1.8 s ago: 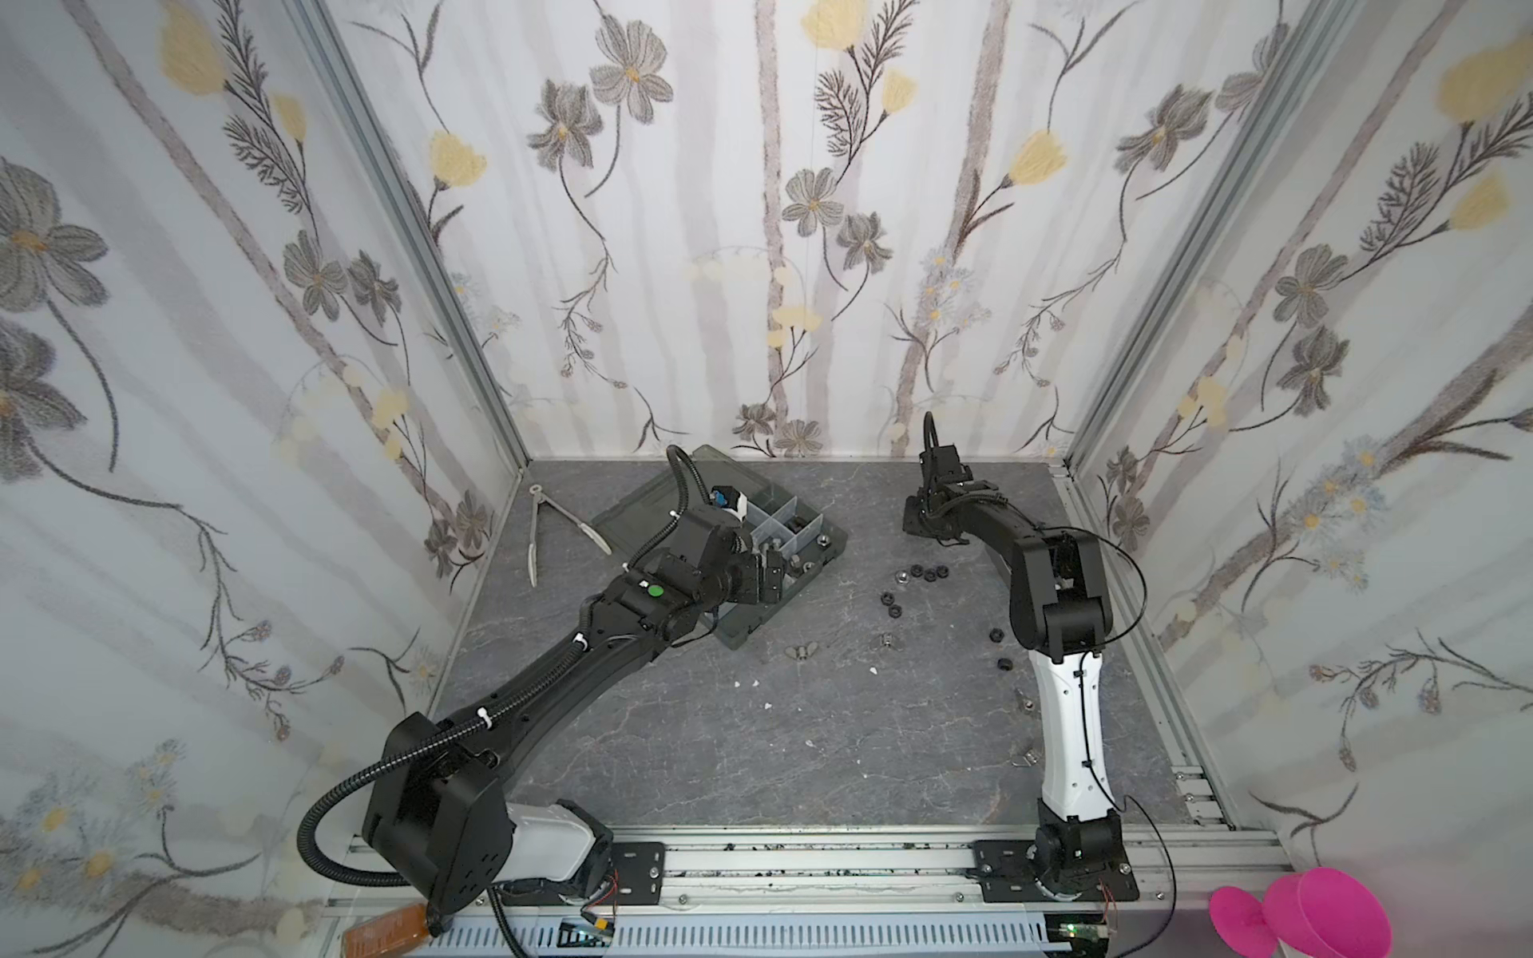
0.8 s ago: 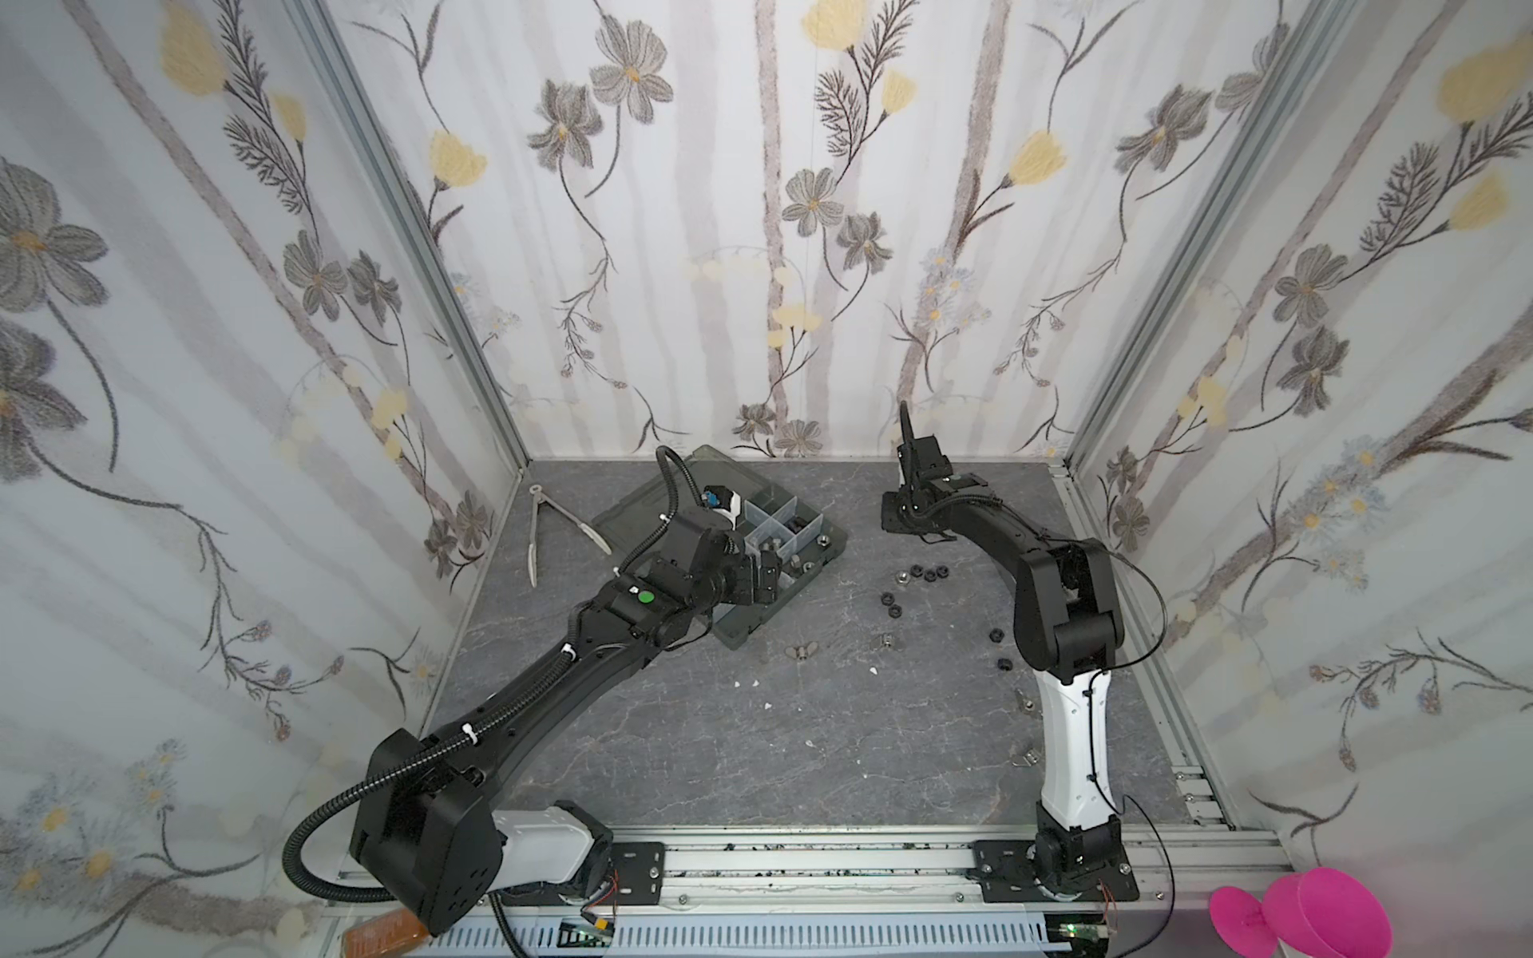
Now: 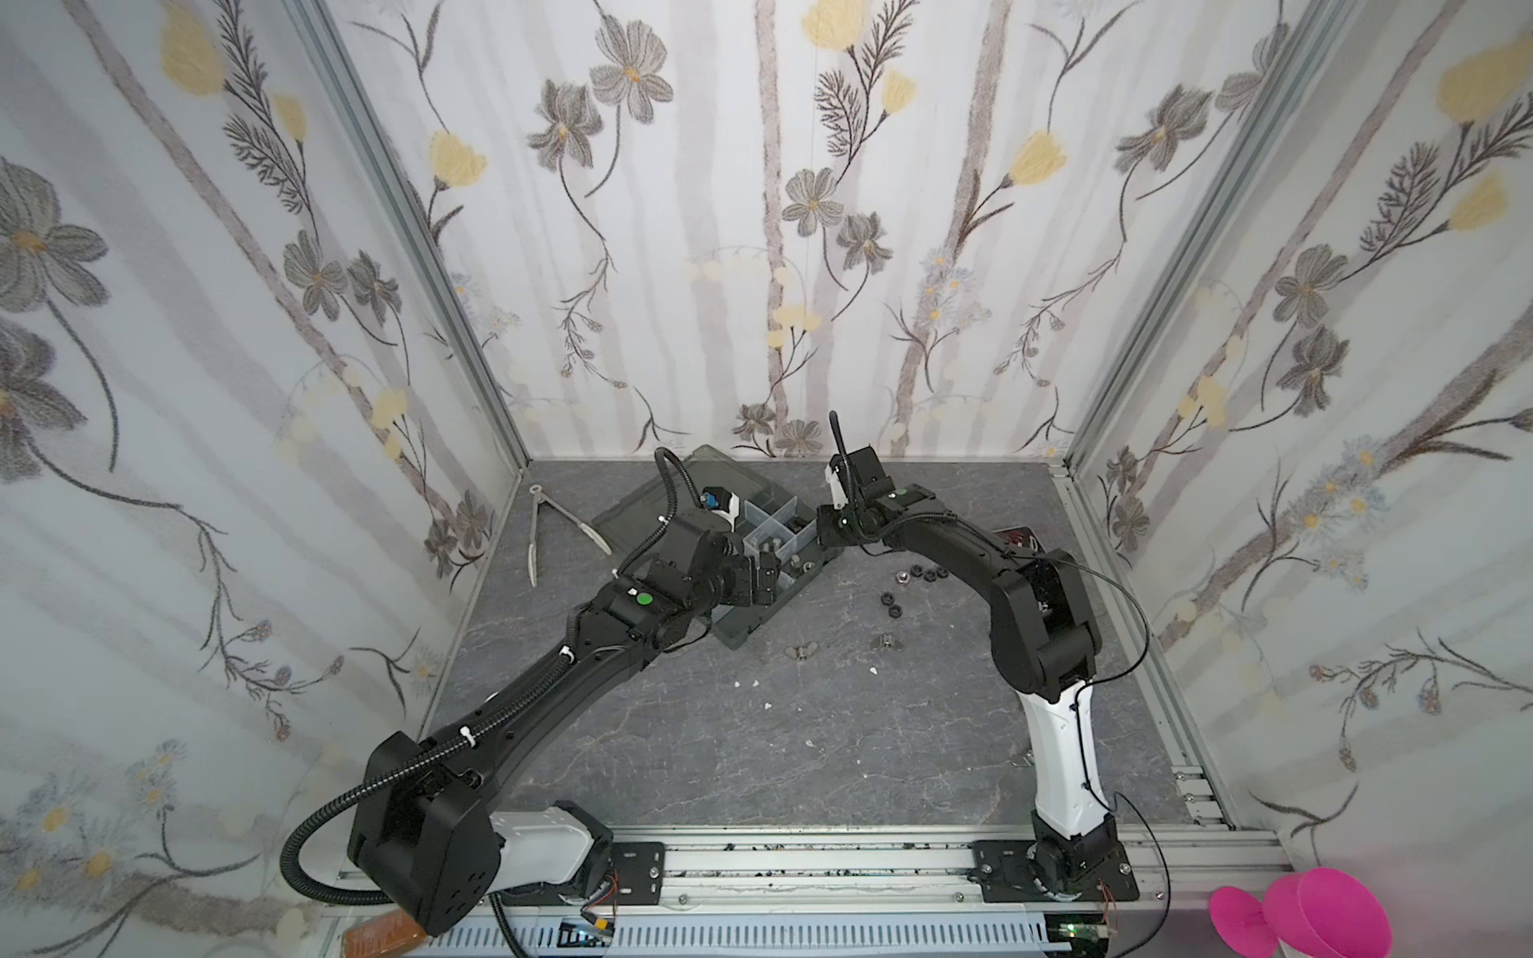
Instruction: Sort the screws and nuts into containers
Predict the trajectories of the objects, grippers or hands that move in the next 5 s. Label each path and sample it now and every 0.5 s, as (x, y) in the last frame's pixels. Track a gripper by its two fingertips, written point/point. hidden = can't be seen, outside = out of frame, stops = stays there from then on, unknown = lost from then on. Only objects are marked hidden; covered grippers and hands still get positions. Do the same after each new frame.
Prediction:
robot's left gripper: (717, 560)/(778, 565) (718, 561)/(778, 565) (739, 564)/(795, 571) (792, 575)/(832, 584) (835, 571)/(869, 581) (860, 568)/(892, 581) (869, 575)/(900, 590) (880, 575)/(909, 590) (888, 576)/(913, 590) stops
robot's right gripper: (823, 529)/(832, 528) (816, 532)/(832, 531) (833, 521)/(852, 522) (911, 533)/(930, 539) (971, 548)/(989, 557) (982, 559)/(1000, 569) stops

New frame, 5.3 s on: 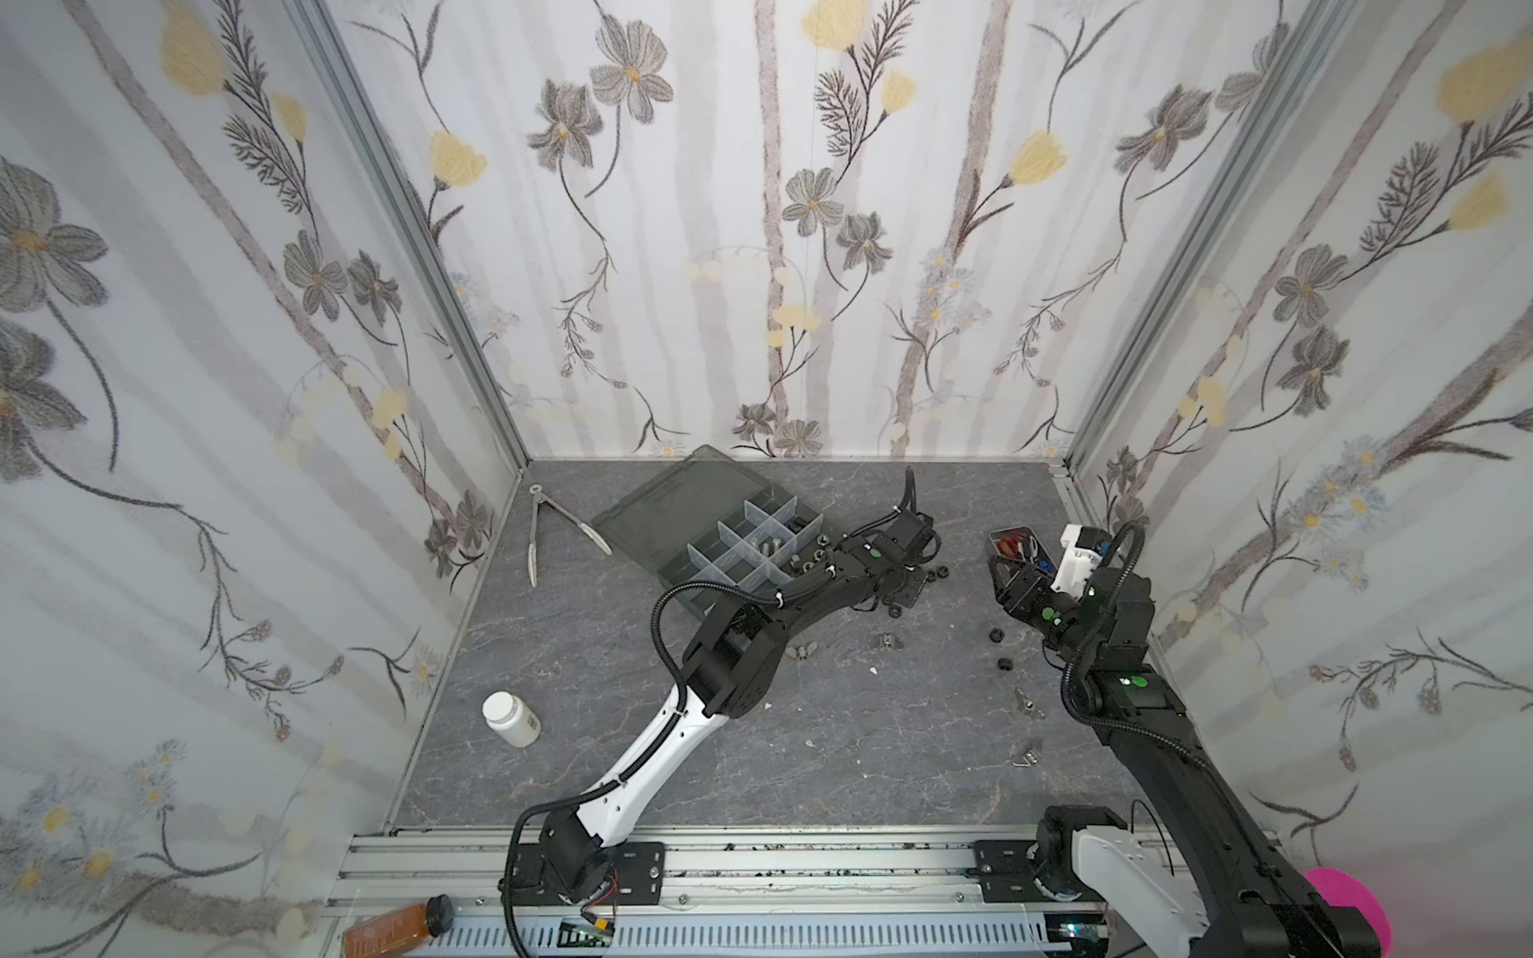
robot's left gripper: (900, 578)/(912, 584) (901, 573)/(910, 578) (884, 552)/(894, 557) (832, 554)/(842, 558) (794, 548)/(804, 550) (778, 541)/(814, 547) (772, 534)/(821, 538) (752, 549)/(810, 554) (729, 558)/(791, 568) (724, 569)/(786, 580) (718, 568)/(781, 579)
robot's right gripper: (991, 559)/(1009, 569) (991, 559)/(1010, 568) (980, 557)/(1000, 567) (948, 555)/(966, 565) (927, 551)/(945, 559) (927, 546)/(946, 555) (912, 564)/(936, 571) (897, 607)/(927, 613) (914, 625)/(946, 635) (878, 637)/(909, 646) (863, 637)/(893, 648)

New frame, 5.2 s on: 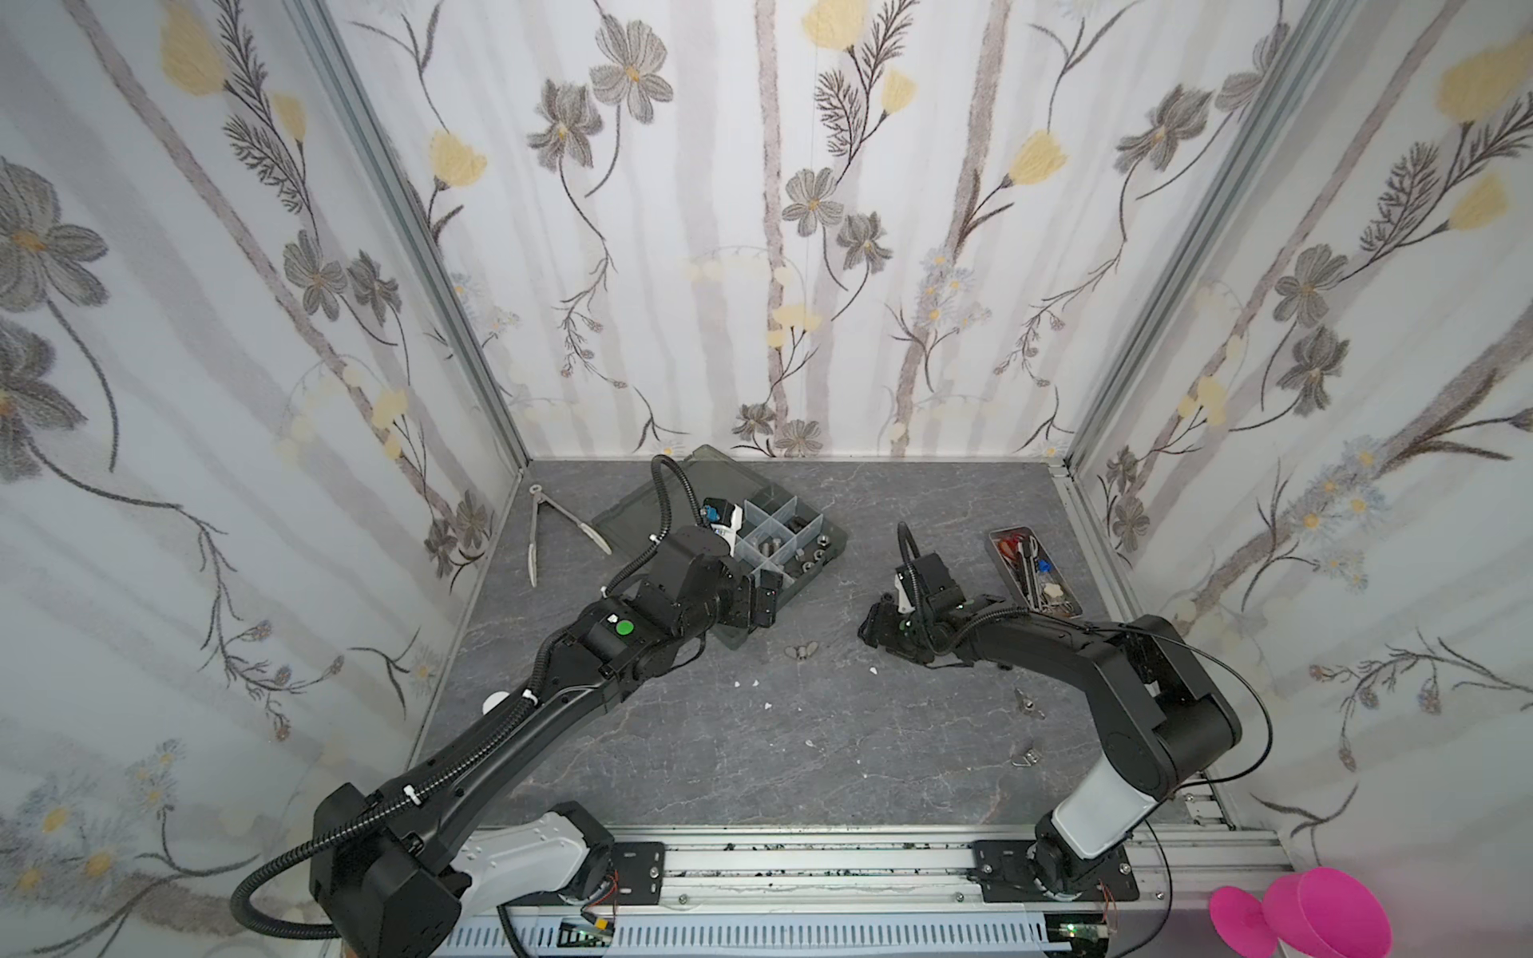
robot's left gripper: (717, 569)/(780, 580) (715, 569)/(778, 580) (713, 568)/(776, 579) (703, 564)/(768, 573) (694, 560)/(759, 568) (689, 558)/(755, 565) (689, 558)/(755, 565) (690, 559)/(756, 566) (711, 580)/(769, 590) (758, 625)/(801, 640) (764, 657)/(803, 675)
robot's right gripper: (860, 633)/(889, 644) (859, 626)/(885, 632) (867, 629)/(874, 630) (858, 612)/(864, 613) (804, 571)/(809, 571) (760, 549)/(765, 550) (736, 551)/(742, 552) (728, 551)/(747, 552) (766, 539)/(785, 541) (845, 567)/(864, 570) (897, 600)/(919, 602)

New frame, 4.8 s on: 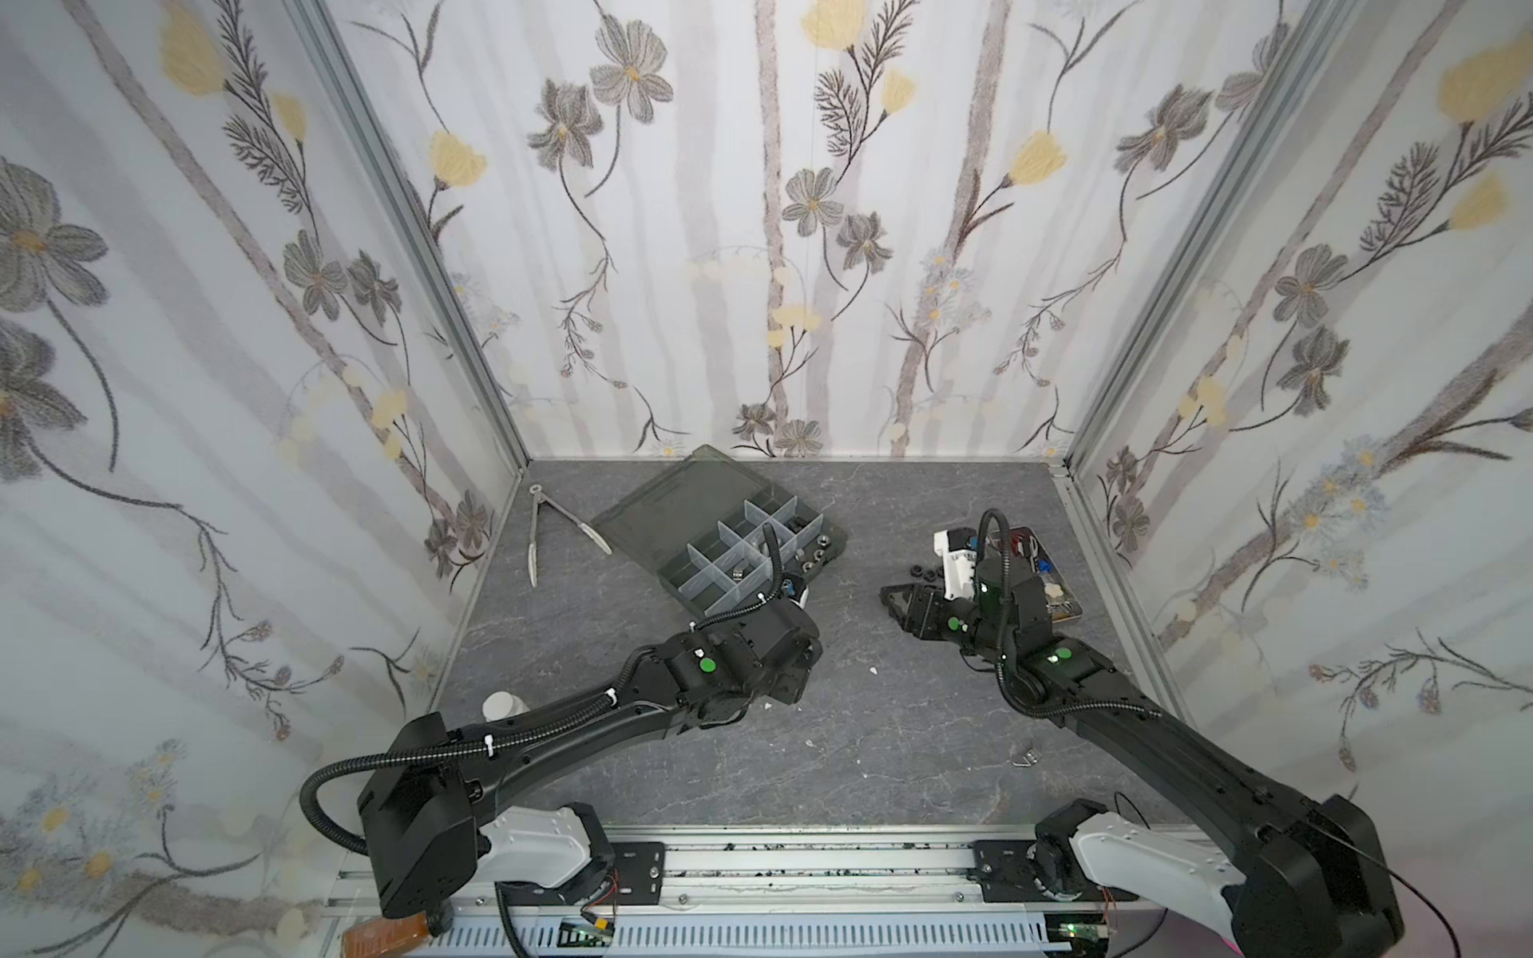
robot's left gripper: (766, 645)/(805, 662) (767, 666)/(806, 686) (780, 654)/(818, 675) (777, 650)/(810, 667) (786, 646)/(811, 658) (796, 648)/(813, 655) (803, 655)/(816, 661) (809, 651)/(817, 655) (818, 632)/(826, 636) (792, 598)/(800, 600) (756, 561)/(765, 561)
robot's right gripper: (881, 593)/(901, 595) (903, 607)/(925, 609) (905, 616)/(927, 618) (911, 619)/(933, 622) (912, 618)/(934, 620) (915, 616)/(937, 619) (915, 616)/(936, 619) (916, 621)/(938, 624) (918, 626)/(939, 628) (916, 637)/(938, 640) (908, 642)/(930, 644)

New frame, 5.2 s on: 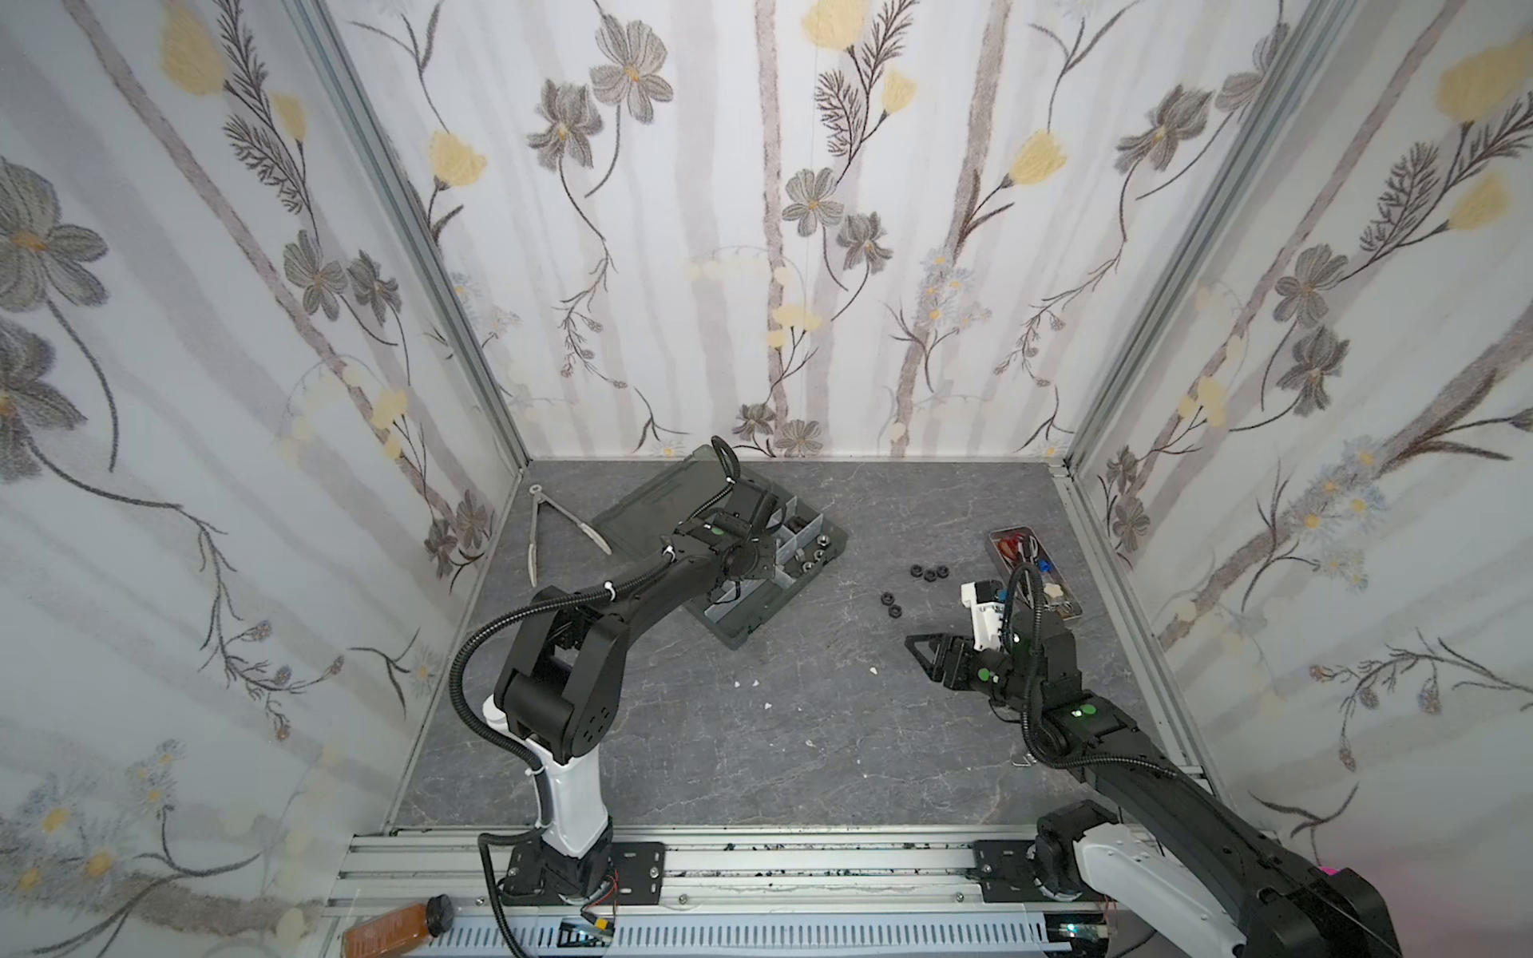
robot's left gripper: (748, 558)/(756, 559) (741, 560)/(749, 560) (732, 555)/(756, 555) (721, 547)/(763, 545) (719, 552)/(771, 553) (704, 578)/(758, 584) (701, 588)/(755, 594) stops
robot's right gripper: (907, 642)/(928, 644) (903, 644)/(924, 646) (901, 642)/(923, 645) (922, 634)/(949, 641) (968, 645)/(1000, 660) (1001, 657)/(1040, 690) (1006, 661)/(1044, 697) (999, 673)/(1030, 701) (995, 677)/(1020, 697) (987, 681)/(1008, 694) (983, 683)/(998, 692)

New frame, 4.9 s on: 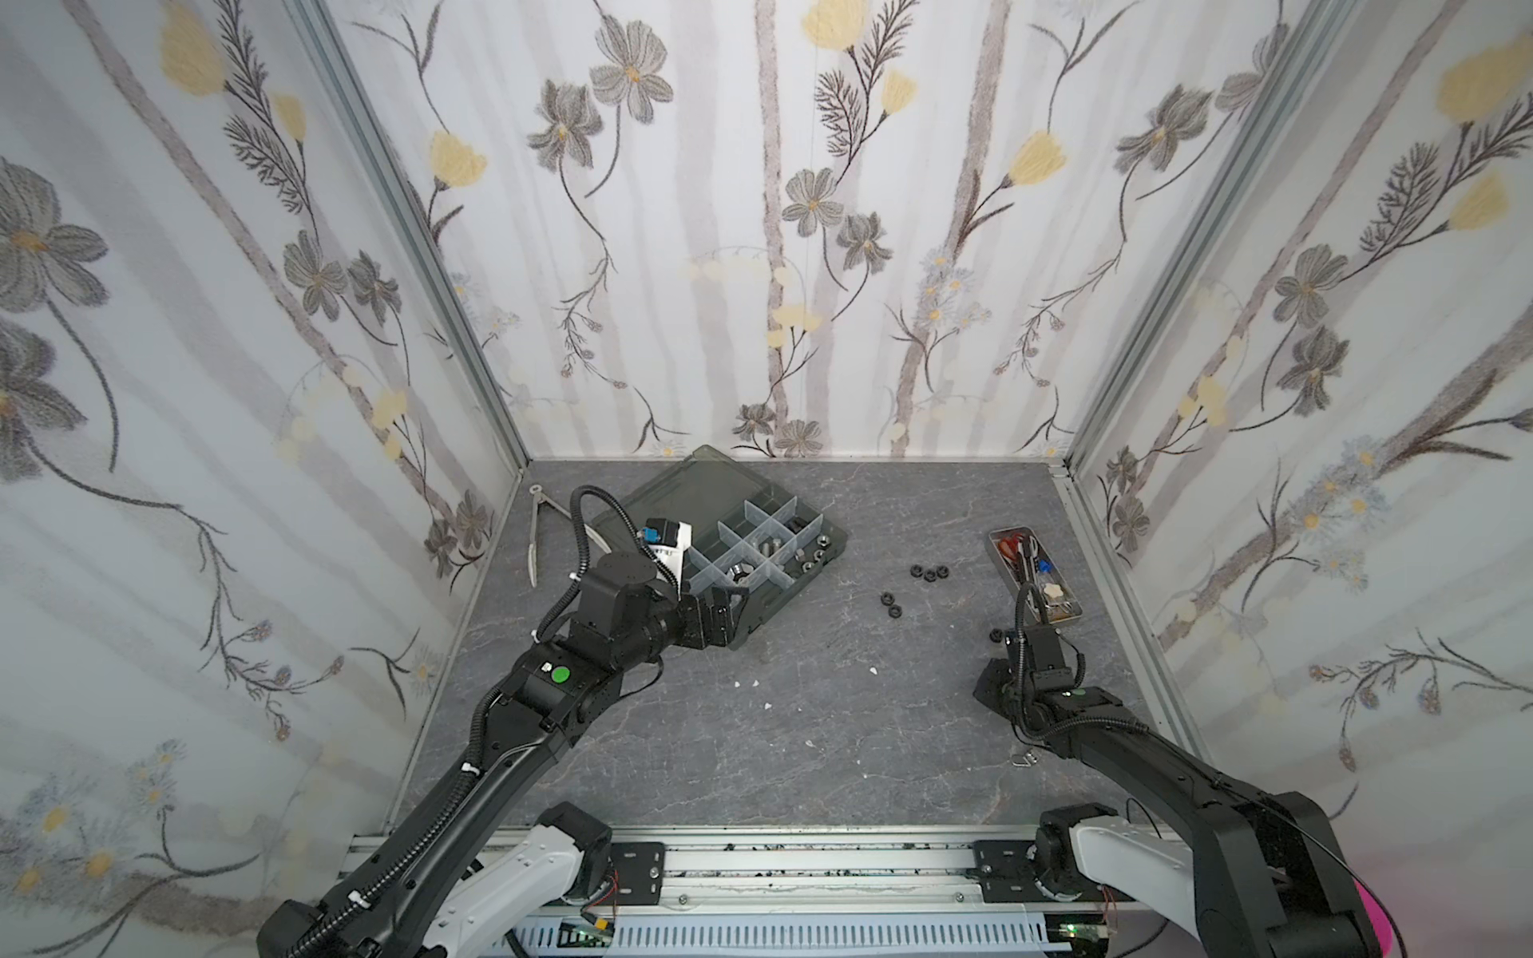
robot's left gripper: (692, 587)/(748, 593) (691, 586)/(747, 593) (691, 586)/(747, 593) (691, 587)/(747, 593) (686, 586)/(744, 592) (676, 585)/(737, 589) (667, 589)/(729, 588) (653, 592)/(714, 586) (652, 594)/(712, 587) (650, 592)/(711, 585) (664, 592)/(723, 587)
robot's right gripper: (983, 683)/(999, 693) (978, 683)/(996, 692) (979, 690)/(993, 697) (983, 692)/(989, 694) (963, 657)/(969, 659) (893, 600)/(899, 601) (820, 557)/(825, 558) (760, 543)/(765, 543) (737, 548)/(741, 548) (729, 551)/(747, 550) (742, 544)/(763, 543)

